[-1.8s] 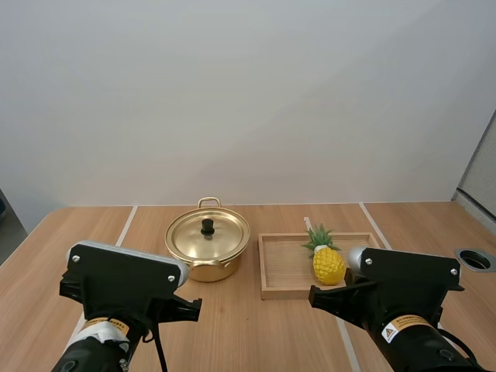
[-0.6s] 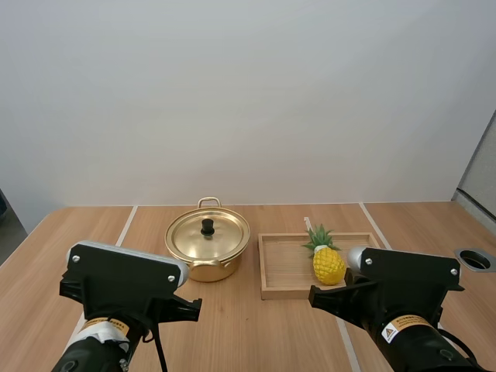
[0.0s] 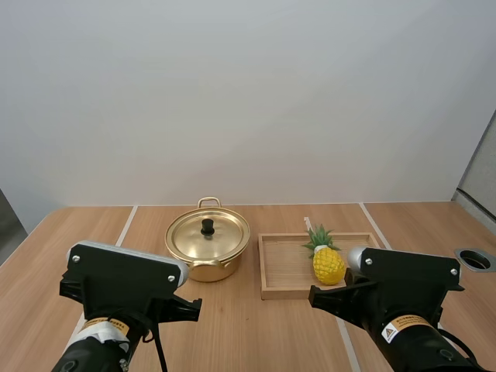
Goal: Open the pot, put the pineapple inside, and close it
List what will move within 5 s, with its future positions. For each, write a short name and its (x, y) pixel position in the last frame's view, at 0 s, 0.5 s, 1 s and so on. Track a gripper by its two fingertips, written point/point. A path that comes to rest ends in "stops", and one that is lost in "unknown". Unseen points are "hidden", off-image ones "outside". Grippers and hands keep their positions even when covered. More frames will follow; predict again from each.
robot's left gripper: (155, 261)/(155, 261) (155, 261)/(155, 261) (155, 261)/(155, 261) (154, 260)/(154, 260) (106, 175)/(106, 175) outside outside outside (163, 29)/(163, 29) (178, 66)/(178, 66) (180, 64)/(206, 71)
robot's right gripper: (351, 273)/(351, 273) (351, 273)/(351, 273) (351, 273)/(351, 273) (351, 273)/(351, 273) (372, 160)/(372, 160) outside outside outside (363, 13)/(363, 13) (347, 77)/(347, 77) (345, 79)/(345, 79)

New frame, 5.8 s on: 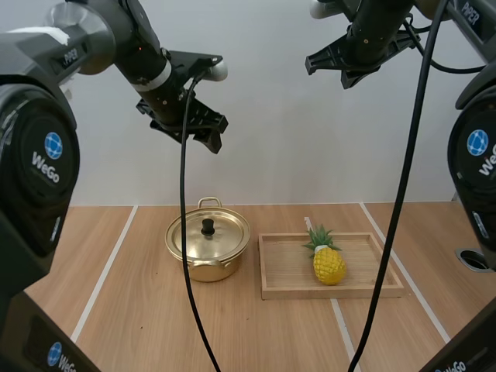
gold pot lid with black knob: (208, 234) (208, 234) (208, 234) (208, 234) (208, 234) (208, 234) (208, 234) (208, 234) (208, 234) (208, 234) (205, 197)
robot's left gripper: (186, 138)/(217, 146) (196, 170)/(224, 178) (191, 190)/(218, 203) (194, 203)/(220, 216) (195, 214)/(221, 226) (195, 222)/(220, 234) (195, 222)/(220, 234) (198, 219)/(222, 231) (200, 223)/(220, 232) (205, 226)/(215, 231) (206, 191)/(215, 196)

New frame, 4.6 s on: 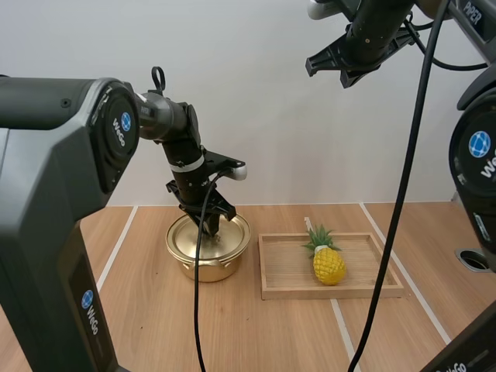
gold pot lid with black knob: (208, 234) (205, 188) (201, 142) (197, 101) (194, 89) (190, 88) (187, 88) (187, 88) (187, 90) stops
robot's left gripper: (205, 225)/(215, 230) (205, 169)/(215, 174) (197, 93)/(209, 100) (190, 91)/(202, 99) (186, 76)/(198, 85) (183, 75)/(196, 84) (180, 75)/(192, 84) (180, 75)/(192, 84) (180, 79)/(192, 88) stops
robot's right gripper: (345, 78)/(345, 78) (346, 78)/(346, 78) (343, 120)/(343, 120) (344, 148)/(344, 148) (314, 149)/(350, 144) (309, 148)/(345, 143) (308, 192)/(343, 188) (309, 230)/(344, 225) (313, 248)/(346, 242) (313, 255)/(345, 250) (311, 266)/(342, 261)

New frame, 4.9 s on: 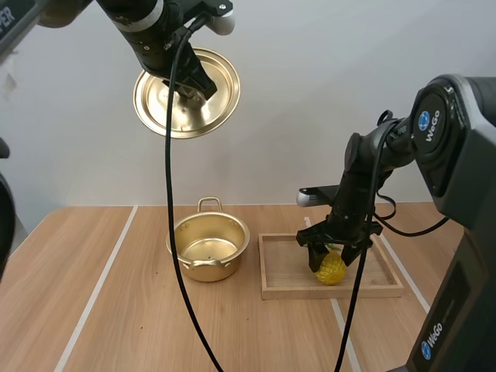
gold pot lid with black knob: (187, 93) (186, 93) (186, 94) (182, 85) (163, 18) hidden hidden hidden hidden hidden hidden
toy pineapple: (327, 257) (329, 256) (331, 254) (343, 186) (323, 162) (275, 169) (228, 182) (203, 197) (196, 208) (201, 218) (210, 227)
robot's left gripper: (180, 79)/(192, 89) (180, 79)/(192, 89) (180, 79)/(192, 89) (177, 75)/(189, 85) outside/(169, 5) outside outside outside outside outside outside
robot's right gripper: (311, 264)/(343, 259) (310, 271)/(338, 268) (311, 271)/(339, 269) (327, 197)/(355, 191) (314, 180)/(341, 167) (269, 186)/(292, 170) (236, 200)/(258, 183) (193, 219)/(215, 199) (189, 228)/(210, 209) (190, 241)/(210, 222) (205, 247)/(225, 229)

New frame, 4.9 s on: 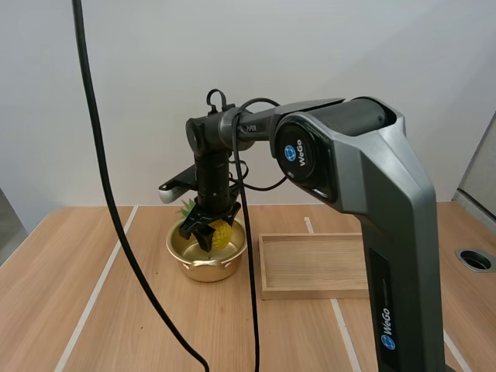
toy pineapple: (209, 226) (212, 232) (213, 237) (213, 241) (213, 241) (213, 241) (212, 240) stops
robot's right gripper: (203, 246)/(223, 228) (205, 254)/(225, 236) (207, 261)/(226, 243) (208, 266)/(227, 249) (207, 265)/(226, 248) (206, 266)/(227, 246) (205, 265)/(226, 245) (202, 258)/(223, 239) (188, 222)/(210, 203) (179, 183)/(203, 164) (205, 156)/(212, 151)

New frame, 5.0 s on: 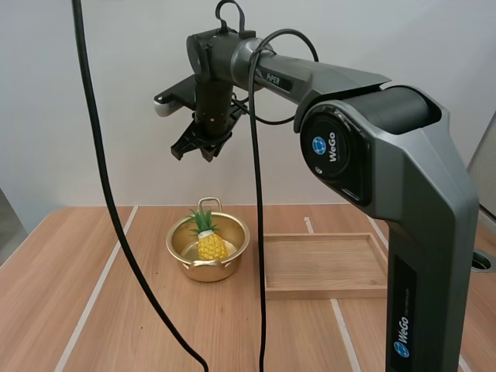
gold pot lid with black knob: hidden hidden hidden (165, 36) (185, 126) (195, 185) (206, 210) (207, 226) (207, 233) stops
robot's left gripper: outside outside outside (161, 5)/(176, 17) (180, 115)/(192, 123) (192, 175)/(202, 181) (202, 197)/(212, 202) (204, 217)/(213, 222) (202, 224)/(212, 229) (193, 221)/(216, 234) (182, 138)/(212, 155)
robot's right gripper: (205, 156)/(212, 151) (275, 132)/(275, 132) (334, 115)/(334, 114) (337, 158)/(337, 158) (337, 185)/(337, 185) (337, 194)/(337, 194) (334, 194)/(334, 194) stops

